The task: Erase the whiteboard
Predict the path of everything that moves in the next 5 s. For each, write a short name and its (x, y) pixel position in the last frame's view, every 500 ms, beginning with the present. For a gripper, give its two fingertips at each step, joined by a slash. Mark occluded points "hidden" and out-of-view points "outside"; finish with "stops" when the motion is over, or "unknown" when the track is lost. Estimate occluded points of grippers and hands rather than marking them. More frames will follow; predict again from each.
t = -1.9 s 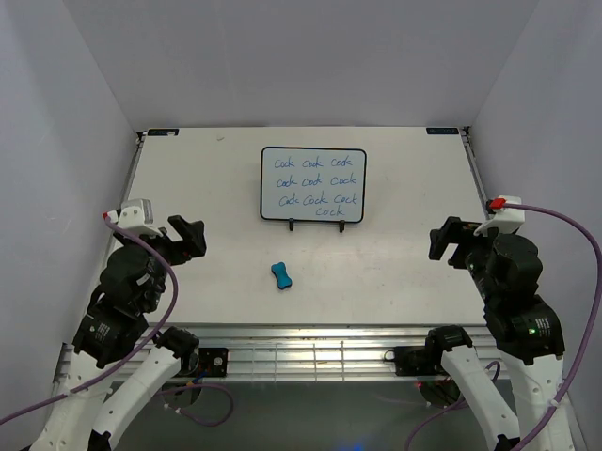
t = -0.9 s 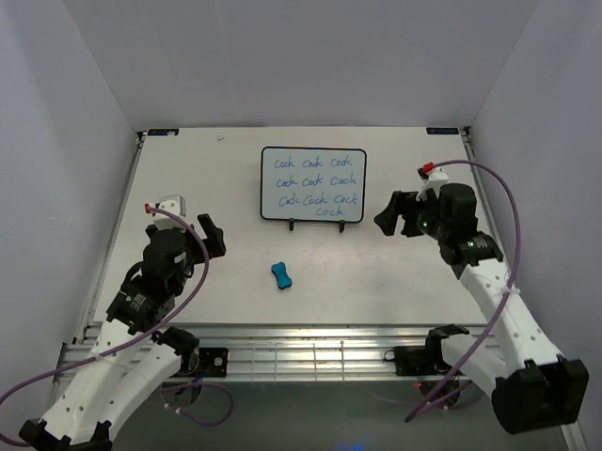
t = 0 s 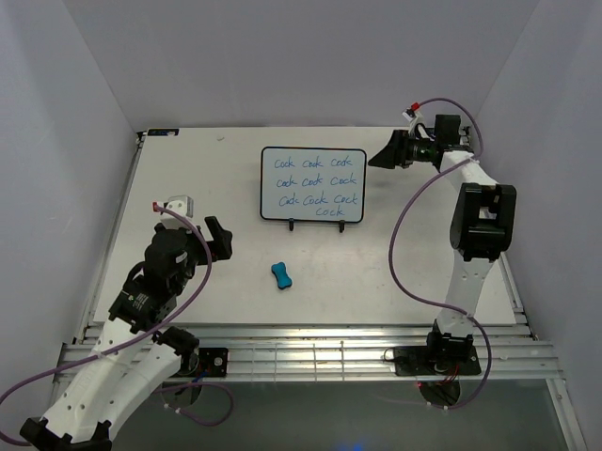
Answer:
black-framed whiteboard: (313, 184) (313, 184) (313, 184) (313, 184) (313, 184) (314, 183) (318, 176) (329, 170) (358, 210) (372, 238) (364, 250)
robot's left gripper: (197, 236)/(229, 232) (200, 236)/(232, 234) (201, 237)/(233, 234) (202, 237)/(234, 235) (202, 237)/(235, 235) (202, 237)/(235, 235) (202, 236)/(234, 235) (196, 236)/(228, 232) (235, 257)/(263, 247) (264, 280)/(291, 269) (268, 277)/(286, 270)
robot's right gripper: (369, 162)/(378, 161) (359, 160)/(362, 159) (349, 161)/(349, 161) (356, 159)/(356, 159) (350, 159)/(350, 159) (344, 166)/(343, 166) (348, 153)/(348, 153) (362, 154)/(362, 154) (387, 224)/(387, 223) (398, 243)/(398, 243) (388, 252)/(389, 252)

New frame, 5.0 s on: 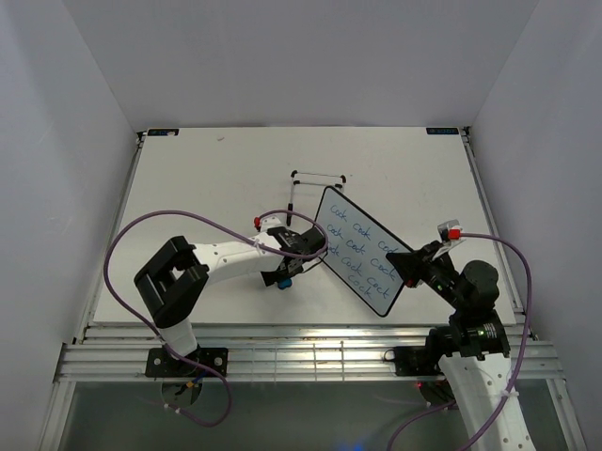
black-framed whiteboard: (363, 251) (361, 251) (361, 255) (357, 260) (348, 268) (345, 269) (344, 269) (348, 265) stops
blue bone-shaped eraser: (281, 275) (281, 275) (278, 280) (280, 249) (301, 227) (306, 220) (342, 231) (306, 206) (289, 202) (291, 213) (337, 242)
robot's left gripper: (268, 277)/(286, 270) (269, 277)/(285, 270) (268, 278)/(278, 274) (267, 243)/(277, 240) (298, 220)/(307, 224) (304, 217)/(313, 220) (331, 224)/(340, 228) (328, 214)/(338, 218) (290, 199)/(299, 201) (273, 208)/(282, 207) (341, 249)/(349, 255)
robot's right gripper: (388, 252)/(388, 252) (387, 254)/(388, 254) (387, 257)/(388, 257) (383, 261)/(383, 261) (383, 266)/(383, 266) (382, 268)/(382, 268) (380, 265)/(380, 265) (386, 261)/(386, 261) (384, 265)/(384, 265) (393, 259)/(394, 259) (383, 258)/(383, 258)

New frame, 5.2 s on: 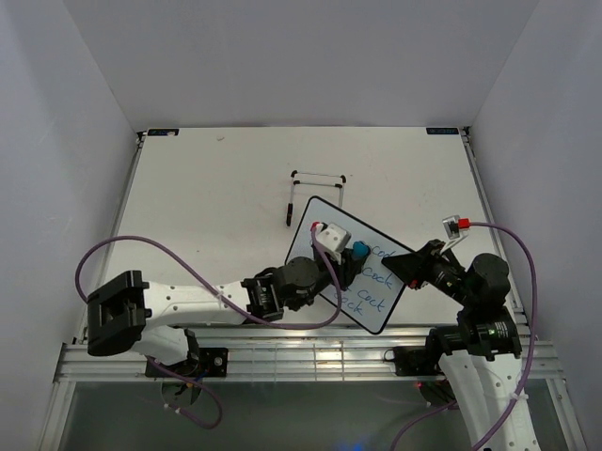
black-framed whiteboard: (349, 265) (349, 264) (350, 269) (350, 269) (352, 262) (350, 257) (350, 258) (351, 258) (352, 254) (352, 252) (353, 242)
blue bone-shaped eraser: (359, 255) (365, 243) (344, 224) (332, 234) (333, 253) (349, 256) (308, 227) (322, 235) (322, 217) (325, 231) (354, 270)
robot's left gripper: (356, 252)/(365, 258) (368, 248)/(378, 253) (335, 212)/(344, 215) (315, 238)/(324, 241) (324, 248)/(333, 252) (354, 257)/(363, 263) (302, 221)/(312, 223) (320, 236)/(329, 240) (309, 205)/(318, 207) (309, 238)/(317, 242) (350, 277)/(358, 283)
robot's right gripper: (382, 258)/(383, 258) (384, 256)/(384, 256) (384, 262)/(384, 262) (384, 263)/(384, 263) (385, 257)/(386, 257) (386, 251)/(386, 251) (386, 252)/(386, 252) (385, 252)/(386, 252) (387, 249)/(387, 249) (385, 253)/(386, 253) (388, 241)/(388, 241)

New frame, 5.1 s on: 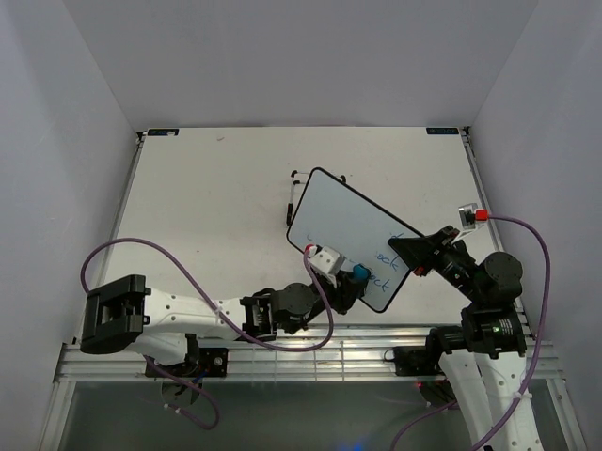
black-framed whiteboard: (353, 240) (352, 245) (351, 249) (353, 249) (355, 252) (360, 252) (361, 250) (361, 247) (359, 244) (361, 242) (361, 250)
blue bone-shaped eraser: (359, 278) (310, 239) (283, 226) (333, 246) (345, 261) (374, 287) (377, 287) (346, 269) (367, 281) (373, 261) (365, 237)
robot's left gripper: (357, 274)/(366, 280) (313, 240)/(322, 243) (280, 223)/(290, 224) (327, 242)/(336, 247) (324, 245)/(332, 249) (382, 290)/(390, 298) (379, 281)/(387, 289) (332, 261)/(341, 265) (381, 290)/(389, 298) (365, 245)/(375, 251) (359, 233)/(369, 238)

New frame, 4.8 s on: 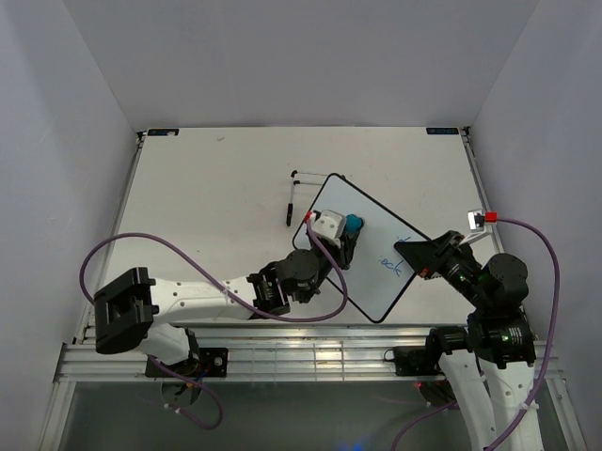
black-framed whiteboard: (360, 248) (364, 254) (359, 262) (363, 254) (364, 252) (364, 252) (364, 256) (360, 254) (376, 245) (377, 251) (368, 262)
blue bone-shaped eraser: (352, 229) (390, 252) (381, 262) (385, 270) (403, 276) (386, 264) (341, 242) (277, 235) (276, 255) (277, 261) (277, 261)
robot's left gripper: (349, 227)/(359, 231) (386, 249)/(396, 255) (374, 266)/(385, 269) (378, 269)/(388, 273) (399, 275)/(409, 282) (376, 256)/(386, 261) (329, 236)/(339, 238) (269, 237)/(278, 236) (258, 262)/(267, 259) (255, 257)/(284, 252) (270, 220)/(297, 227)
robot's right gripper: (395, 243)/(395, 243) (398, 246)/(398, 246) (395, 251)/(395, 251) (397, 245)/(397, 245) (397, 244)/(397, 244) (397, 244)/(397, 244) (398, 247)/(398, 247) (395, 249)/(395, 249) (408, 241)/(408, 241) (406, 245)/(406, 245) (398, 246)/(398, 246)

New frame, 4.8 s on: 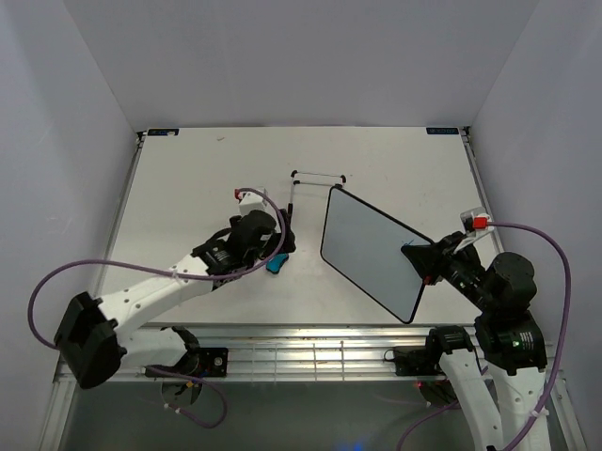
black-framed whiteboard: (375, 254) (353, 278) (344, 290) (344, 295) (296, 264) (239, 227) (203, 212) (189, 211) (200, 212) (210, 213) (220, 214)
robot's left gripper: (261, 239)/(291, 236) (270, 223)/(292, 240) (286, 271)/(285, 292) (285, 287)/(284, 288) (283, 257)/(283, 258) (222, 222)/(222, 222) (199, 221)/(200, 221) (180, 223)/(181, 222) (188, 223)/(189, 222) (198, 224)/(199, 224) (204, 225)/(205, 225)
robot's right gripper: (403, 245)/(404, 245) (392, 259)/(393, 258) (389, 283)/(389, 282) (388, 275)/(388, 275) (381, 234)/(397, 210) (388, 229)/(414, 226) (322, 245)/(352, 243) (268, 237)/(295, 245) (261, 251)/(287, 260) (271, 256)/(292, 263) (270, 255)/(289, 262)

